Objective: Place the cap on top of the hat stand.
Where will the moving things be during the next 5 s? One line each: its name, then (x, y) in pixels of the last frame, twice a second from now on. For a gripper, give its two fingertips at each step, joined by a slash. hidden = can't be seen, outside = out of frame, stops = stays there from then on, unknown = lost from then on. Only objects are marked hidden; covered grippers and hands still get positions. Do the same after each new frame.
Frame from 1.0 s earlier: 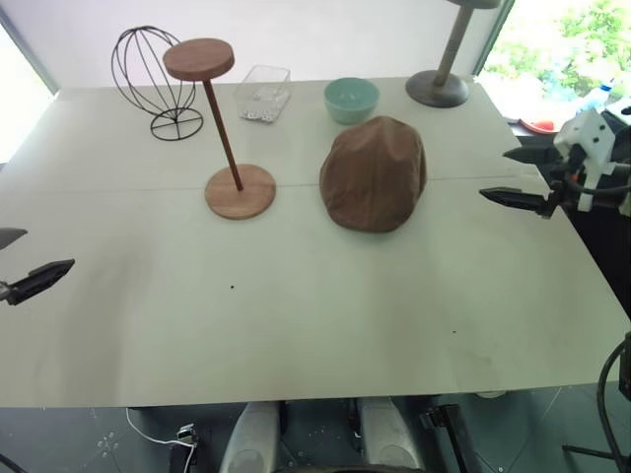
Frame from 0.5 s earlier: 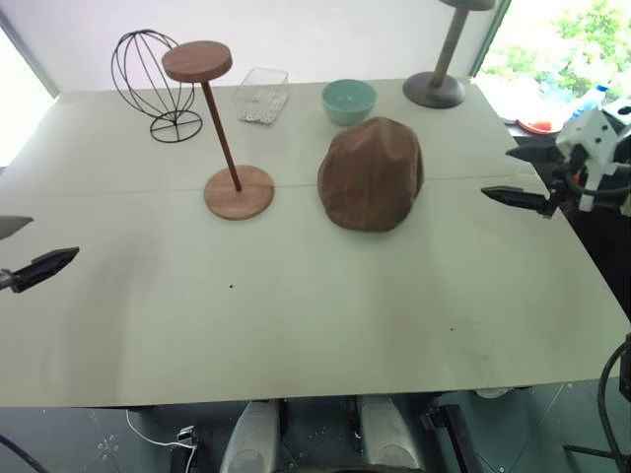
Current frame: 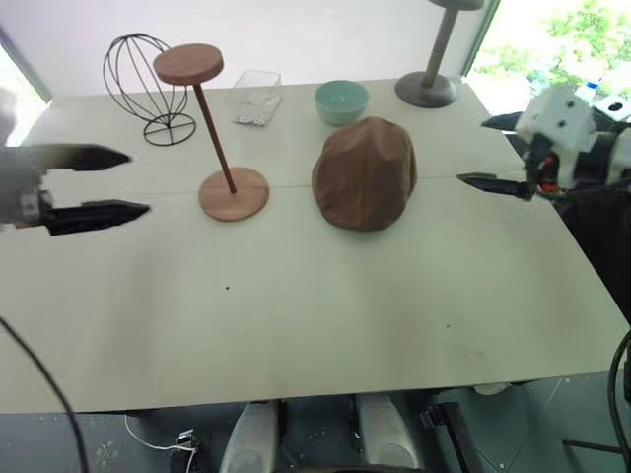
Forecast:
brown flat cap: (365, 174) (365, 174) (365, 174) (361, 170) (362, 166) (368, 151) (242, 1) (128, 16) (179, 93) (186, 102) (189, 101)
left gripper: (132, 159)/(151, 208) (232, 197)/(225, 248) (242, 189)/(237, 237) (245, 186)/(241, 236) (240, 169)/(243, 219) (220, 125)/(235, 174) (50, 84)/(93, 113) outside outside (43, 87)/(91, 114) (99, 98)/(138, 142)
right gripper: (480, 124)/(456, 176) (385, 184)/(367, 230) (375, 196)/(363, 232) (363, 178)/(357, 216) (365, 190)/(364, 200) (382, 163)/(380, 172) (264, 0)/(266, 10) (170, 2)/(172, 14) (207, 110)/(208, 120) (221, 110)/(216, 163) (305, 83)/(298, 128)

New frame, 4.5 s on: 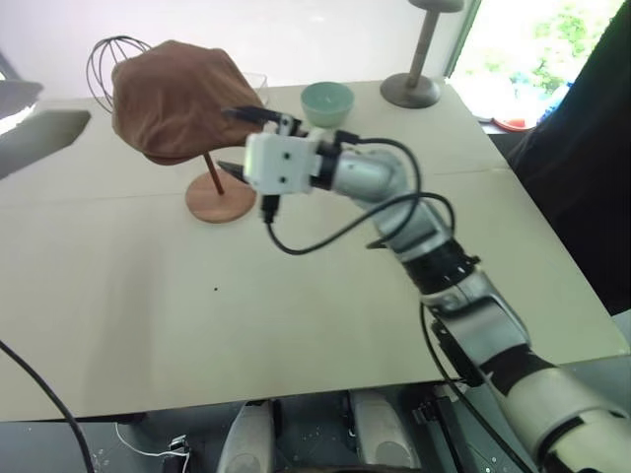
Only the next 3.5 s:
brown flat cap: (186, 102) (189, 101) (191, 101) (190, 99) (188, 95) (195, 89) (193, 84) (177, 85)
left gripper: (43, 87)/(91, 114) (99, 98)/(138, 142) (155, 109)/(186, 170) (182, 122)/(201, 172) (191, 138)/(189, 147) (167, 111)/(170, 121) (140, 98)/(146, 110) (112, 98)/(120, 110)
right gripper: (221, 110)/(216, 163) (305, 83)/(298, 128) (389, 56)/(380, 94) (424, 41)/(415, 76) (423, 40)/(416, 75) (424, 38)/(417, 73) (427, 37)/(420, 72) (430, 38)/(423, 73)

